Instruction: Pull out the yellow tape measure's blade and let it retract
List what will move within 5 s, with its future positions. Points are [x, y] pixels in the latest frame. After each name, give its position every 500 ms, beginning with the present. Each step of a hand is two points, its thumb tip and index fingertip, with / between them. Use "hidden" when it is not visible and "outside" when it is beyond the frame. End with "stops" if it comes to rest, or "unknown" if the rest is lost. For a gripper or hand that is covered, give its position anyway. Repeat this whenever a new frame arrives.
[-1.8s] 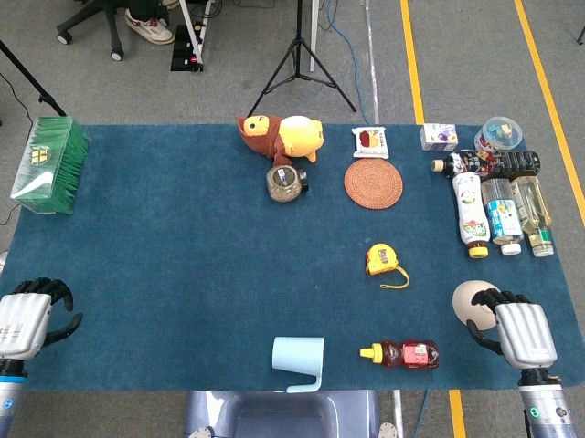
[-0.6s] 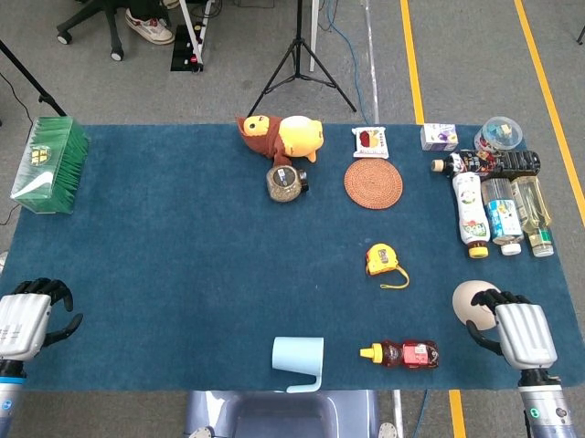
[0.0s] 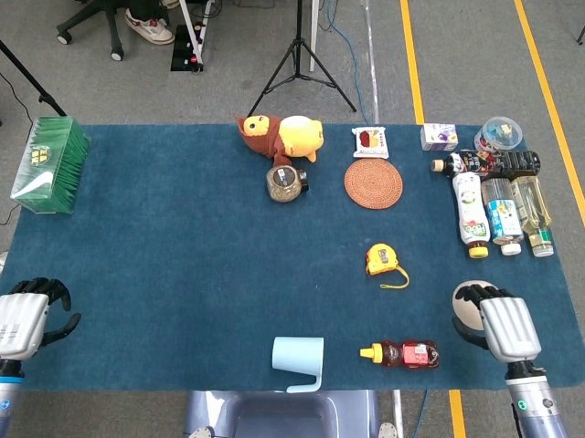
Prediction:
left robot hand: [79, 315]/[68, 308] [80, 313]/[69, 306] [82, 311]/[71, 304] [82, 310]/[71, 303] [82, 308]/[71, 302] [83, 308]/[72, 302] [82, 309]/[72, 304] [81, 309]/[70, 304] [82, 309]/[71, 304] [80, 310]/[69, 304] [88, 308]/[78, 302]
right robot hand: [454, 318]/[456, 297] [417, 306]/[414, 279] [386, 296]/[379, 260] [372, 285]/[363, 244] [375, 273]/[366, 234] [381, 270]/[371, 231] [382, 275]/[368, 236] [383, 275]/[372, 238] [383, 275]/[374, 240] [382, 275]/[374, 242] [378, 277]/[370, 244]

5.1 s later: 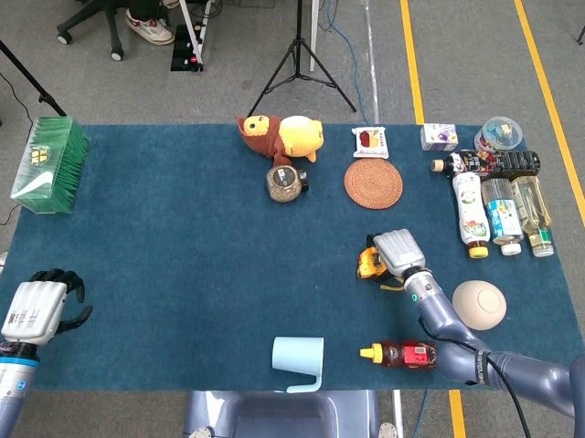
yellow tape measure: [374, 265] [352, 268] [334, 269] [325, 268] [316, 271] [311, 271] [310, 266] [310, 261] [311, 257] stops
left robot hand: [91, 308]/[81, 301] [136, 291]/[127, 285] [196, 281]/[188, 273] [233, 283]/[226, 274] [254, 286]/[248, 275] [276, 287]/[261, 274] [286, 281]/[268, 271] [291, 275]/[276, 263] [293, 273]/[281, 257] [292, 273]/[285, 253] [292, 272]/[289, 243]
right robot hand: [377, 277]/[368, 245] [353, 283]/[347, 249] [335, 285]/[330, 250] [324, 283]/[322, 249] [315, 287]/[314, 252] [310, 287]/[309, 252] [308, 281]/[309, 247] [307, 277]/[309, 242] [308, 273]/[311, 238] stops

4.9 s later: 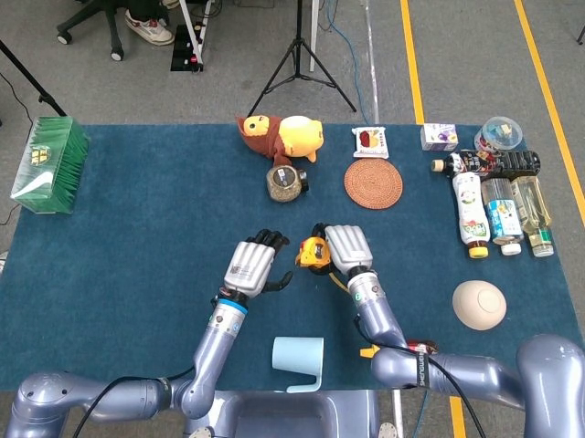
yellow tape measure: [314, 254] [312, 255] [310, 257] [309, 258] [311, 258] [314, 256] [316, 256] [315, 256] [316, 257] [319, 259] [324, 263]
left robot hand: [292, 272]/[288, 243] [294, 273]/[291, 244] [297, 275]/[295, 244] [300, 274]/[297, 243] [298, 270]/[295, 244] [295, 264]/[292, 250] [294, 262]/[292, 256] [293, 261]/[294, 256] [285, 262]/[287, 256] [271, 261]/[272, 257] [249, 262]/[251, 258]
right robot hand: [311, 270]/[314, 235] [309, 272]/[311, 236] [307, 274]/[309, 237] [307, 275]/[308, 239] [309, 274]/[310, 238] [311, 273]/[314, 236] [313, 272]/[315, 236] [313, 273]/[314, 236] [314, 273]/[316, 237] [319, 274]/[319, 238] [325, 278]/[324, 242]

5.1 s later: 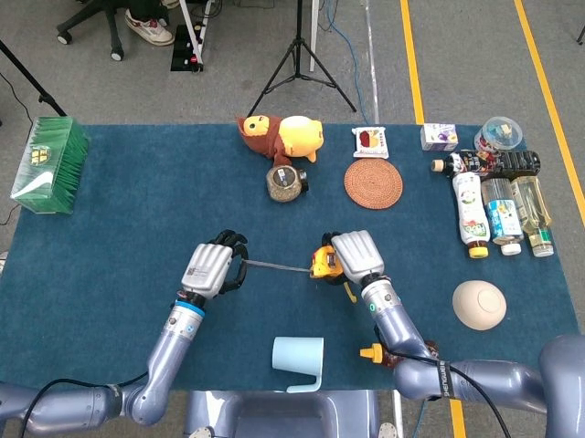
yellow tape measure: [324, 264] [331, 263] [343, 263] [354, 265] [363, 267] [363, 268] [357, 268] [354, 267] [358, 265] [367, 266] [370, 269]
left robot hand: [244, 263]/[246, 258] [226, 265]/[228, 260] [204, 266]/[206, 262] [181, 270]/[183, 265] [160, 273]/[162, 269] [165, 275]/[168, 271] [206, 275]/[208, 270] [252, 283]/[254, 265] [263, 287]/[269, 249] [220, 278]/[222, 233] [179, 280]/[178, 234]
right robot hand: [326, 279]/[324, 243] [335, 278]/[333, 242] [347, 279]/[345, 242] [360, 280]/[356, 244] [368, 282]/[364, 246] [368, 283]/[364, 247] [361, 282]/[358, 247] [356, 281]/[353, 245] [358, 280]/[355, 243] [367, 279]/[363, 243] [373, 281]/[365, 241]

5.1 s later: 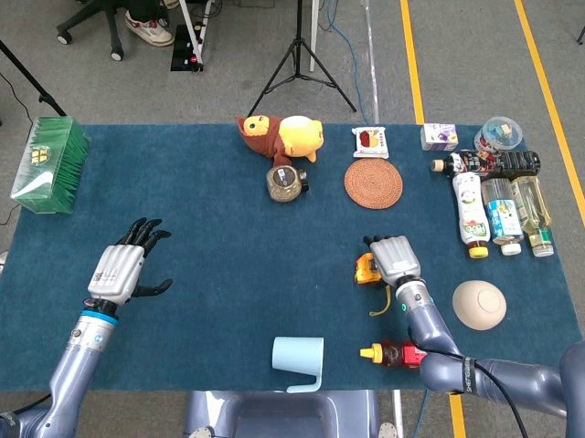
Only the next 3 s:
left robot hand: [171, 281]/[170, 235] [152, 281]/[148, 242] [114, 283]/[103, 272] [86, 293]/[74, 284] [82, 308]/[71, 299] [92, 314]/[82, 304] [100, 312]/[90, 303]
right robot hand: [374, 282]/[365, 240] [371, 278]/[365, 241] [372, 270]/[378, 255] [403, 279]/[411, 268] [436, 297]/[446, 288] [451, 312]/[462, 305] [454, 315]/[465, 309]

